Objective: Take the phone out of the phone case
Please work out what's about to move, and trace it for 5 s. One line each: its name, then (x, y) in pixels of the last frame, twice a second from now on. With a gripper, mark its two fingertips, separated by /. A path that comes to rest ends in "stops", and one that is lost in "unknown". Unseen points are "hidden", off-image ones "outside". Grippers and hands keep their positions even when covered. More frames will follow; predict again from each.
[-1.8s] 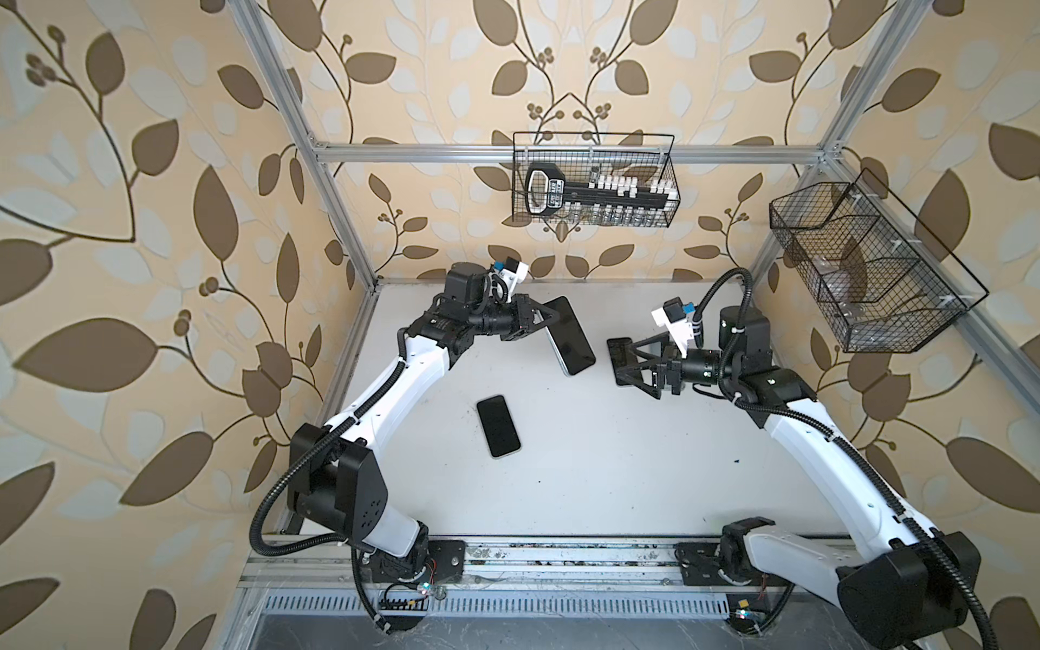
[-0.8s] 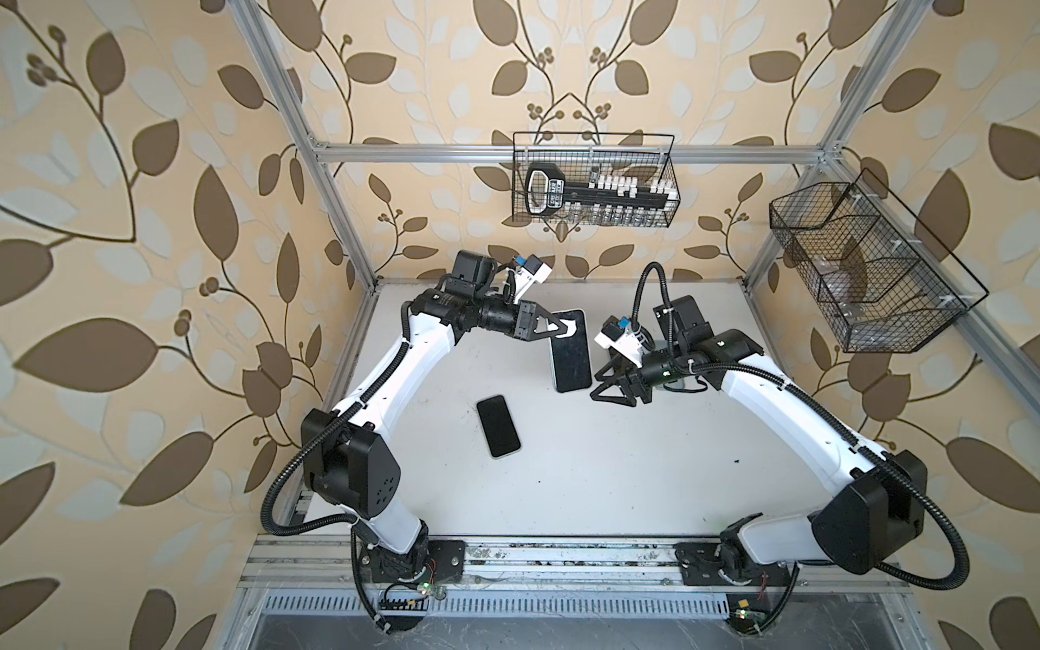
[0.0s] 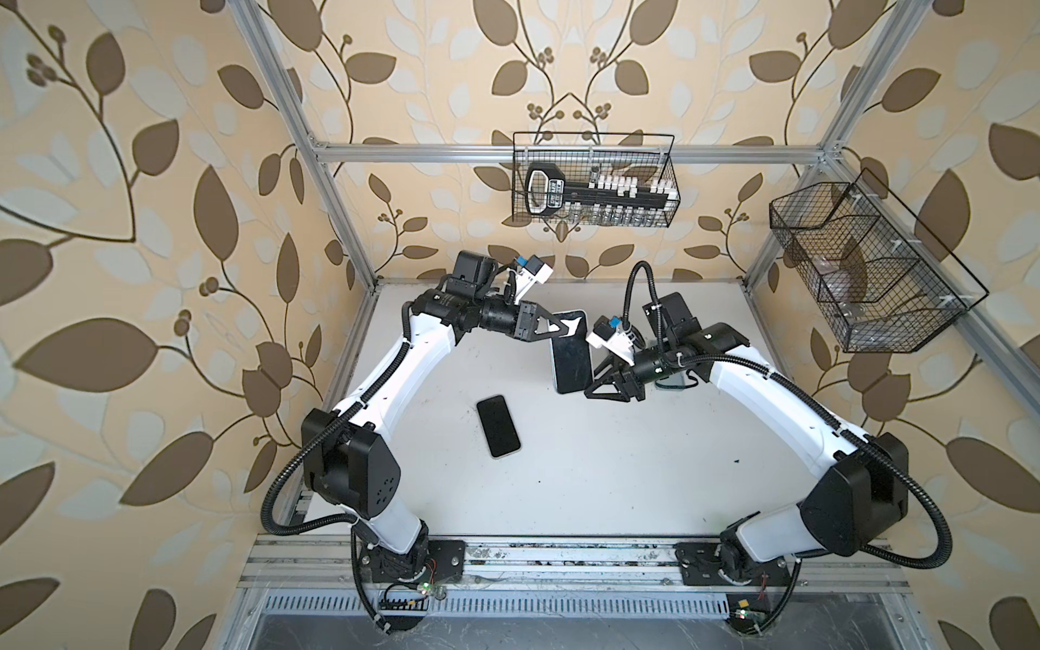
right gripper: (585, 395)/(587, 387) (583, 395)/(585, 390) (585, 394)/(586, 389) (585, 395)/(587, 389) (585, 395)/(587, 389) (586, 392)/(587, 387) (587, 389)/(589, 384) (591, 386)/(592, 380) (597, 388)/(598, 375) stops

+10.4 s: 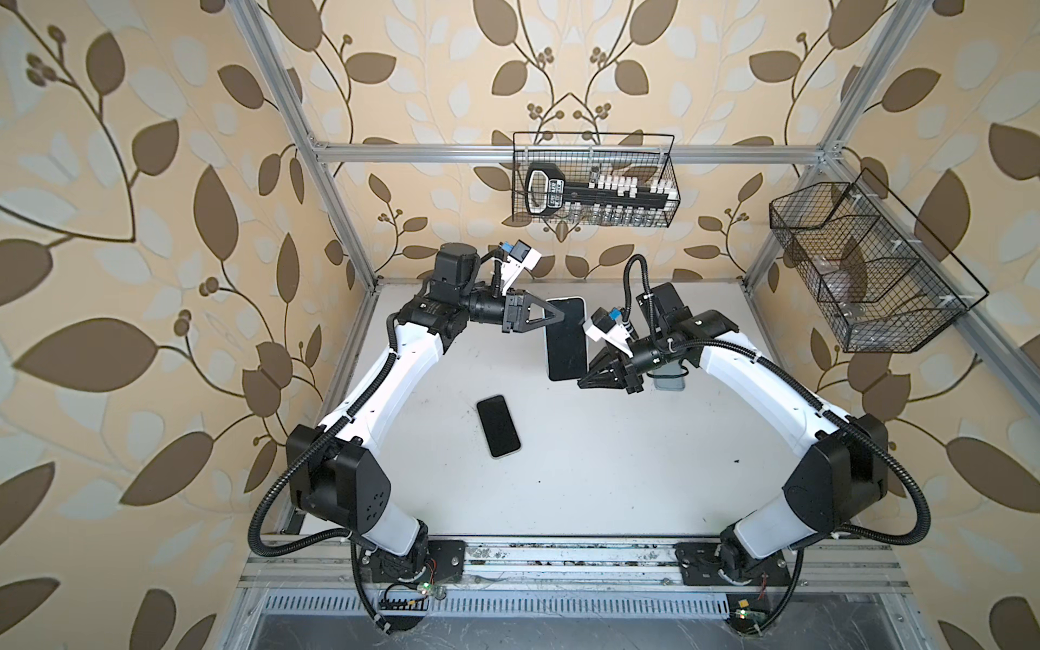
black phone in a light case: (567, 340) (567, 343) (567, 347) (572, 361) (576, 365) (575, 358) stops
left gripper: (565, 315)/(562, 318) (567, 318)/(564, 322) (568, 323)/(565, 326) (572, 336)/(569, 339) (576, 339)/(573, 343) (575, 331)/(572, 335) stops
right gripper: (577, 385)/(579, 380) (575, 388)/(575, 383) (575, 384)/(575, 375) (589, 383)/(589, 369) (596, 395)/(596, 374) (600, 398)/(600, 377) (597, 401)/(598, 381) (594, 403)/(596, 384) (590, 401)/(592, 390) stops

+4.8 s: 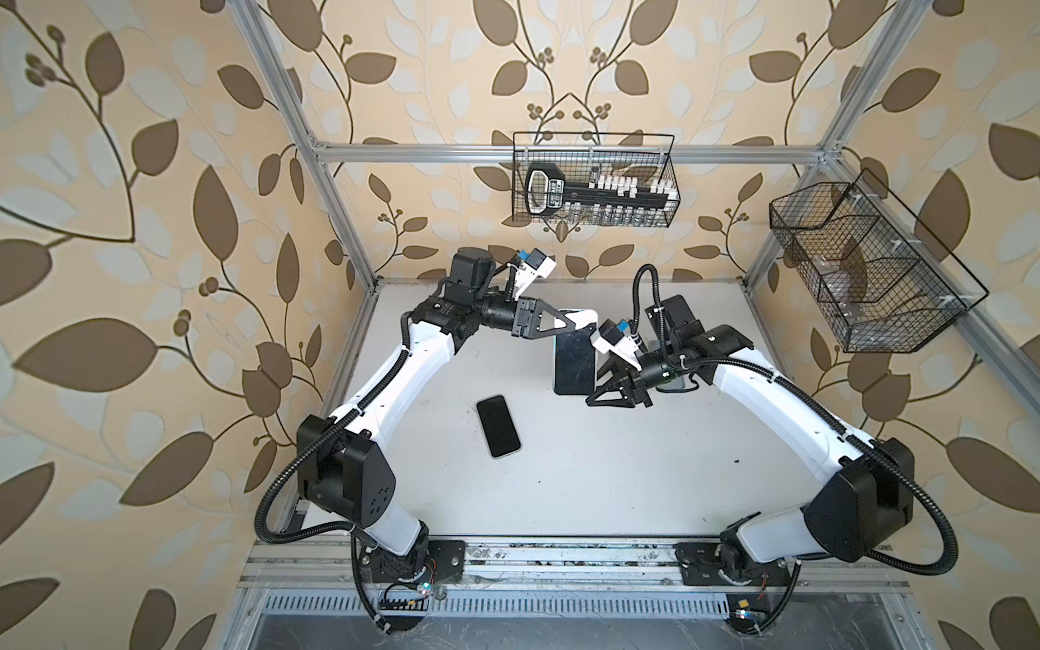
black phone in a light case: (575, 353) (574, 351) (574, 350) (574, 349) (574, 351) (572, 349) (571, 346) (573, 342) (574, 338) stops
right gripper: (585, 403)/(590, 392) (577, 405)/(583, 392) (577, 401)/(579, 393) (577, 400)/(579, 395) (578, 400)/(580, 395) (577, 397)/(579, 392) (575, 394)/(577, 389) (578, 389)/(579, 384) (580, 384)/(581, 379) (582, 381)/(583, 375) (583, 378)/(586, 371)

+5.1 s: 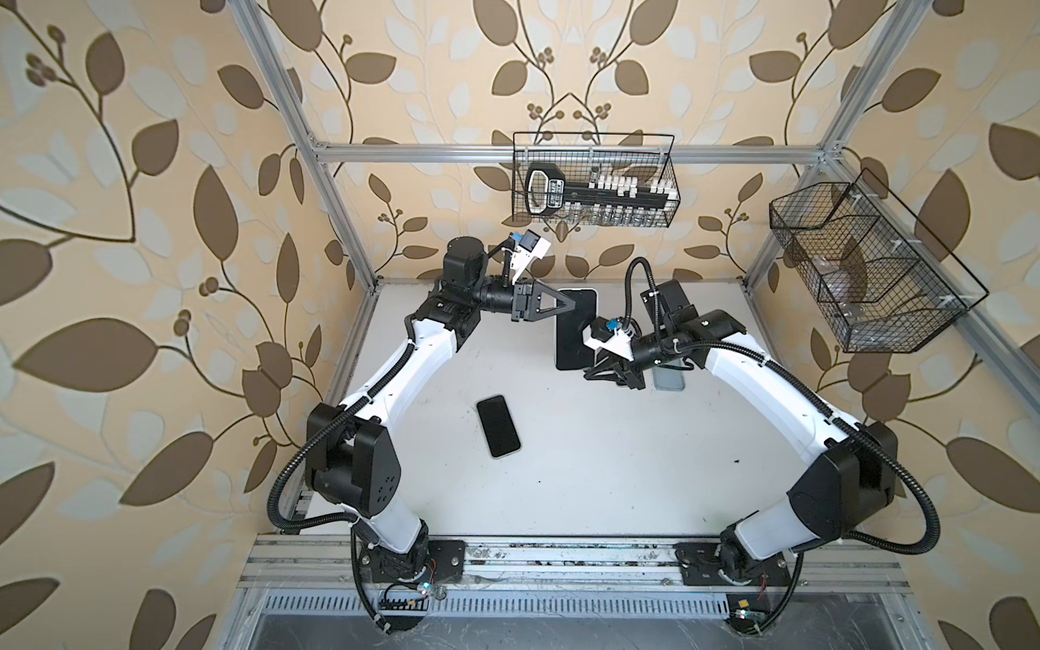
black phone in a light case: (575, 330) (574, 330) (572, 324) (566, 333) (565, 339) (573, 339) (578, 341) (581, 341) (584, 339) (589, 335) (601, 339)
left gripper: (575, 305)/(572, 309) (574, 305)/(570, 309) (564, 300)/(561, 306) (555, 316)/(553, 321) (551, 328)/(550, 332) (556, 328)/(554, 333) (560, 330)/(558, 335) (562, 331)/(560, 336) (565, 329)/(563, 334) (570, 325)/(568, 330) (582, 324)/(581, 330)
right gripper: (583, 377)/(587, 370) (595, 372)/(596, 361) (608, 373)/(617, 361) (611, 376)/(618, 367) (610, 374)/(615, 370) (606, 370)/(611, 365) (606, 368)/(611, 363) (609, 364)/(614, 361) (610, 362)/(615, 358) (615, 360)/(619, 356) (624, 362)/(629, 357)

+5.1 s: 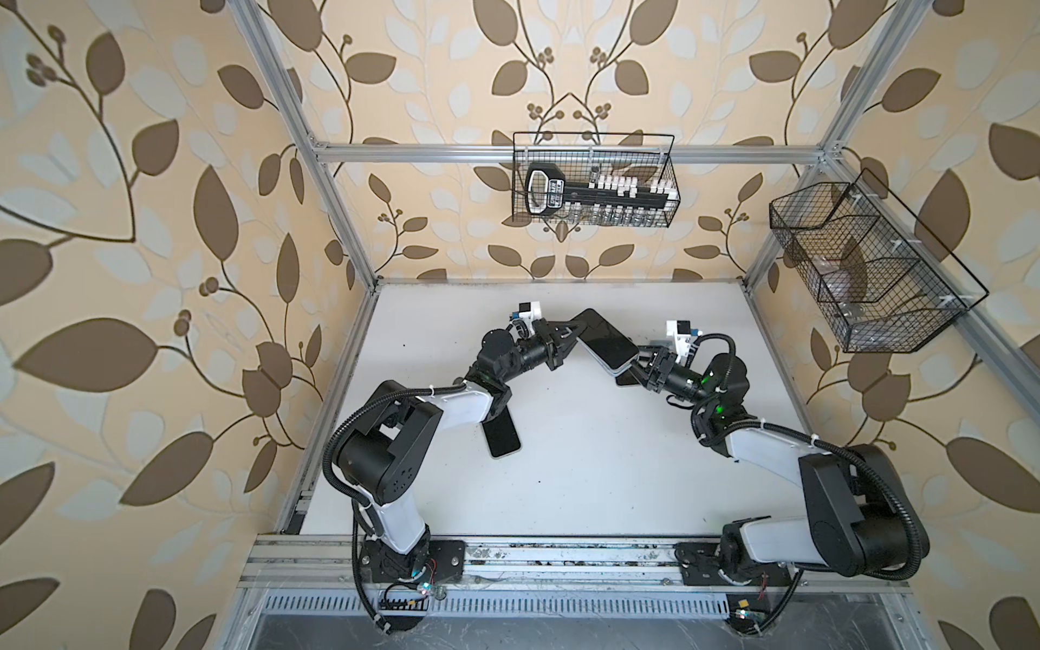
left gripper: (585, 323)/(583, 330) (588, 326)/(586, 333) (591, 331)/(588, 336) (590, 323)/(583, 344) (587, 326)/(581, 355) (587, 333)/(588, 371) (585, 340)/(594, 379) stops

